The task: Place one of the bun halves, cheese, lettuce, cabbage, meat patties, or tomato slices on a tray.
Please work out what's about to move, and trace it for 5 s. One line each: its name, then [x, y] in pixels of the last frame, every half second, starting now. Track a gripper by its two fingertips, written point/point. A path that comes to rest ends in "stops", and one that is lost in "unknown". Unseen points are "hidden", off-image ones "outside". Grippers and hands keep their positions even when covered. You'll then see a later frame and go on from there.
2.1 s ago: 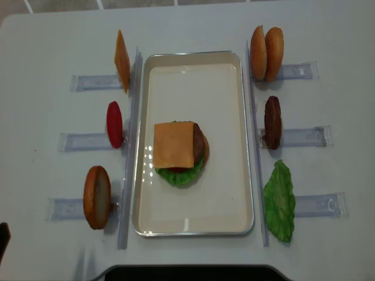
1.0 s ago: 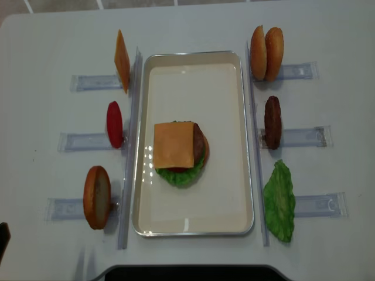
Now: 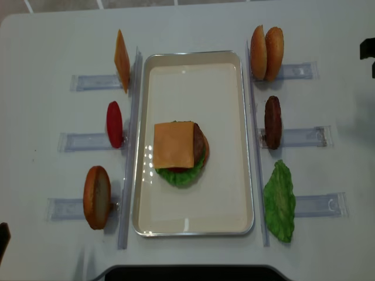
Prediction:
sesame top bun: [258, 53] [258, 53] [258, 53] [258, 53] [259, 53] [258, 48] [254, 41] [237, 65] [199, 114] [168, 108] [173, 120]
right gripper: outside [351, 35]/[369, 34] [274, 22]/[292, 17] [261, 34]/[282, 30] [251, 47]/[274, 43] [248, 51]/[268, 47] [247, 44]/[261, 41] [231, 68]/[245, 65] [195, 119]/[208, 120] [165, 108]/[175, 112] [170, 117]/[179, 121]

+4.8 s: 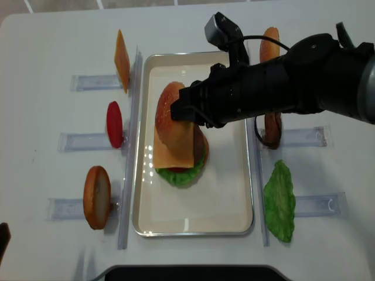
sesame top bun: [174, 115] [171, 125] [169, 132] [168, 133] [169, 136] [171, 139] [175, 140] [177, 142] stops
right gripper: [172, 112]/[180, 117] [169, 122]/[178, 127] [167, 129]/[176, 133] [165, 129]/[175, 134] [167, 132]/[176, 137] [169, 135]/[178, 140] [170, 131]/[189, 139] [177, 131]/[200, 138] [185, 114]/[213, 114] [259, 84]/[292, 80] [339, 60]/[374, 54]

